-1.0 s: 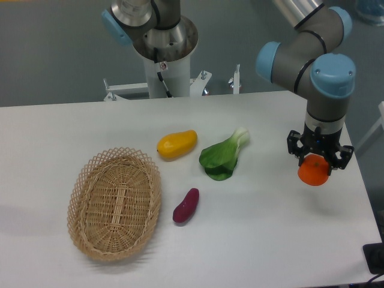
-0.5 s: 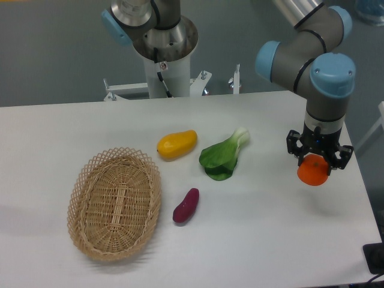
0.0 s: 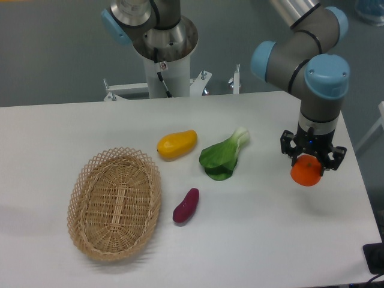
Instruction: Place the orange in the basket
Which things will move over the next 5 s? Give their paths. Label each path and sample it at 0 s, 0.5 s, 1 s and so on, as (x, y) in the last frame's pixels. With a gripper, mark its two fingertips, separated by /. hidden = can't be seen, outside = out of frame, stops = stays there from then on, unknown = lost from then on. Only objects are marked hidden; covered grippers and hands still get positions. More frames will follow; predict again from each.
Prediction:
orange: (306, 171) (257, 185) (209, 199) (164, 211) (131, 217) (107, 223) (108, 223) stops
gripper: (322, 172)/(297, 164) (287, 180)/(264, 169) (246, 194)/(221, 185) (175, 213)/(152, 202) (129, 221)/(110, 208) (117, 225)/(94, 214) (120, 217)/(92, 205) (176, 211)/(142, 205) (252, 195)/(216, 190) (287, 181)/(251, 175) (306, 172)/(271, 164)

